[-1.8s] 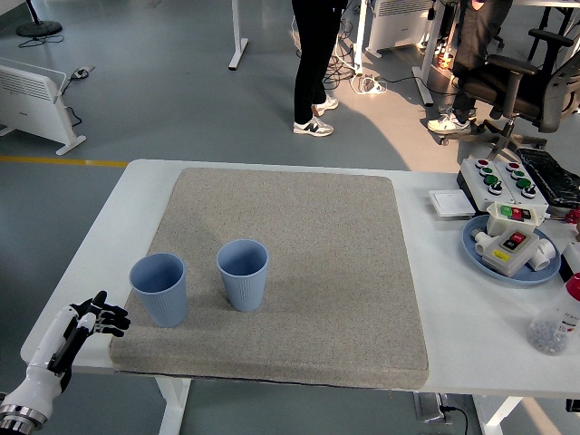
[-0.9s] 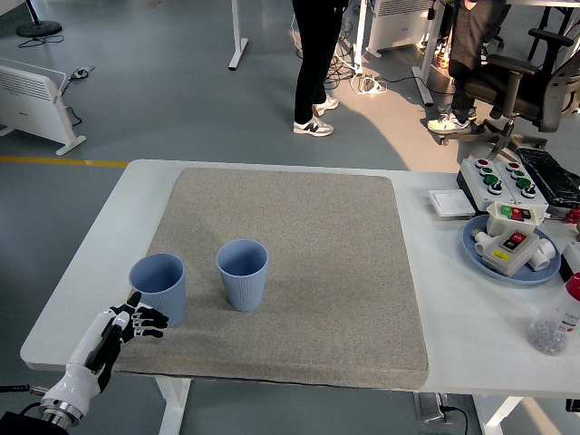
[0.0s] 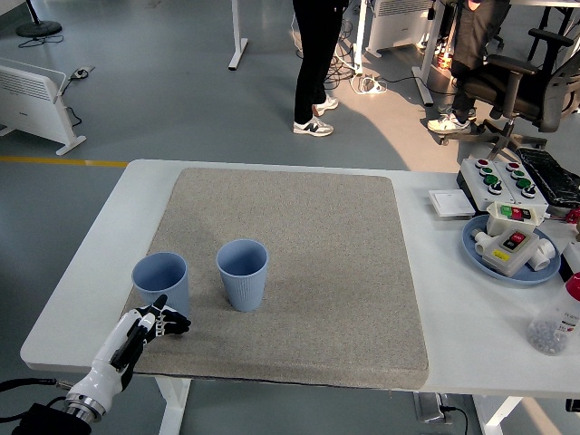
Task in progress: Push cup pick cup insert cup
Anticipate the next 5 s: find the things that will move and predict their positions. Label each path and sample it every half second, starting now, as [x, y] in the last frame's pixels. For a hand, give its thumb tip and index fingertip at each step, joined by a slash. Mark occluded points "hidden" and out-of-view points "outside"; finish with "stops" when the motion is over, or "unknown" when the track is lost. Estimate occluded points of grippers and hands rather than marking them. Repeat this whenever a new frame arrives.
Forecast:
blue ribbed plastic cup: [162, 287] [163, 283] [164, 278] [168, 268] [171, 256] [171, 246] [171, 240] [171, 238] stops
white and black robot hand: [164, 297]/[188, 323] [166, 294]/[188, 314] [167, 290]/[187, 309] [173, 277]/[192, 296] [179, 259]/[197, 278] [181, 245]/[199, 264] [185, 239]/[202, 258] [186, 239]/[202, 258] [178, 237]/[194, 256] [162, 231]/[180, 250] [186, 216]/[191, 226]

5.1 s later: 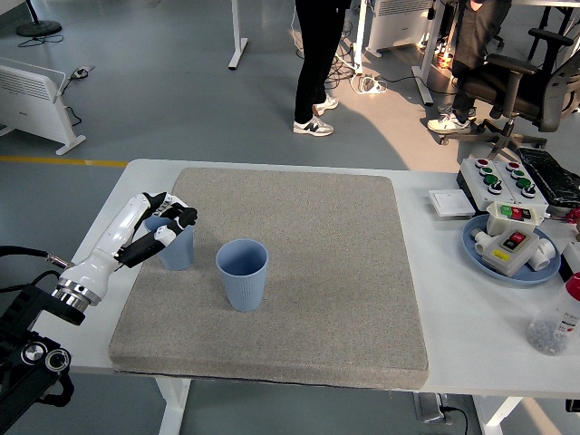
blue ribbed plastic cup: [243, 274] [243, 274] [243, 274] [241, 275] [235, 260] [217, 206] [178, 166] [159, 182] [157, 195] [167, 200] [169, 227]
white and black robot hand: [193, 212]/[195, 220] [240, 282]/[255, 225] [246, 304]/[271, 241] [235, 296]/[265, 248] [228, 278]/[258, 231] [210, 226]/[238, 175] [176, 187]/[200, 134] [157, 201]/[178, 150] [154, 213]/[175, 164] [176, 217]/[182, 169] [178, 214]/[185, 151]

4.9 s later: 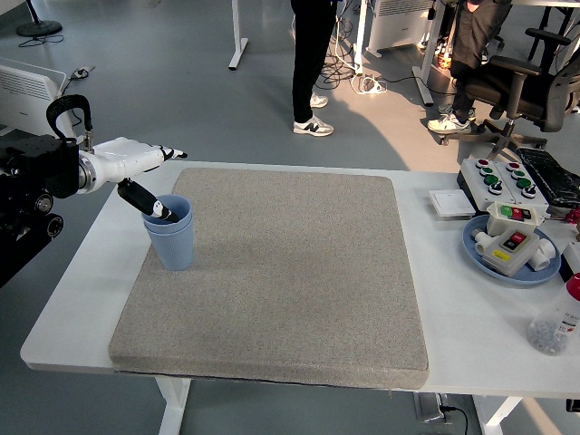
white and black robot hand: [176, 219]/[186, 156] [185, 192]/[180, 130] [177, 131]/[166, 120] [71, 211]/[73, 198] [0, 261]/[14, 249] [0, 254]/[24, 244] [1, 249]/[30, 242] stops

